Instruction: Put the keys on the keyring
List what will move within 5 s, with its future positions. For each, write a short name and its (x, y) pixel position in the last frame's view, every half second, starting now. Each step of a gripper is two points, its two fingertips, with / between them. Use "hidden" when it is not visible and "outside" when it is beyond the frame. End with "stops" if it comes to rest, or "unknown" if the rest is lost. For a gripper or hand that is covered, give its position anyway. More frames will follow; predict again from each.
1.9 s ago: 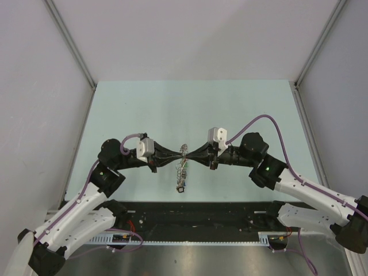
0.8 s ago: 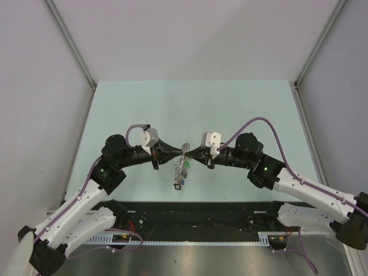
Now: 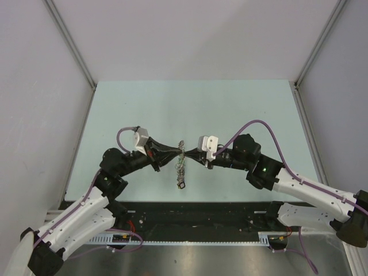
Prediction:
large metal keyring with tagged keys: (181, 163) (180, 161) (178, 158) (177, 157) (178, 157) (175, 157) (177, 160) (180, 159) (182, 161) (176, 157) (178, 159)
key with red tag: (184, 158) (183, 155) (182, 152) (182, 150) (182, 151) (181, 151) (180, 150) (182, 150) (183, 151) (180, 154) (182, 155)
robot's left gripper: (181, 150)/(181, 150) (178, 146)/(178, 146) (177, 143)/(177, 143) (178, 144)/(178, 144) (178, 143)/(178, 143) (177, 144)/(177, 144) (175, 144)/(175, 144) (176, 145)/(176, 145) (176, 145)/(176, 145) (175, 145)/(175, 145) (178, 147)/(178, 147)
robot's right gripper: (184, 154)/(184, 154) (183, 157)/(184, 151) (186, 156)/(189, 148) (187, 145)/(194, 140) (183, 146)/(187, 144) (181, 149)/(182, 148) (184, 147)/(184, 147) (187, 149)/(187, 149) (187, 150)/(188, 149) (191, 152)/(193, 147) (185, 153)/(186, 147)

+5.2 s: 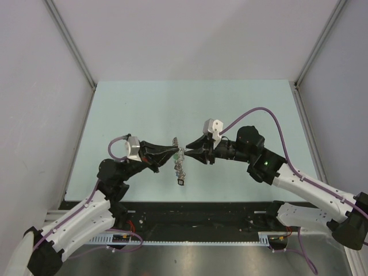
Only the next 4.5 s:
large metal keyring with tagged keys: (179, 160) (181, 162) (178, 159) (176, 160) (182, 163) (187, 169) (192, 177) (188, 175) (186, 174) (187, 171)
robot's left gripper: (178, 147)/(178, 147) (178, 148)/(178, 148) (177, 144)/(177, 144) (175, 140)/(175, 140) (158, 136)/(161, 140) (172, 140)/(178, 152) (182, 159)/(182, 166) (186, 163)/(186, 167) (188, 165)/(188, 165) (185, 155)/(185, 155)
robot's right gripper: (185, 152)/(186, 146) (184, 150)/(184, 150) (181, 150)/(181, 150) (180, 149)/(180, 149) (187, 155)/(187, 155) (188, 160)/(188, 160) (190, 164)/(190, 164) (189, 165)/(189, 165) (189, 164)/(189, 164) (191, 158)/(191, 158)

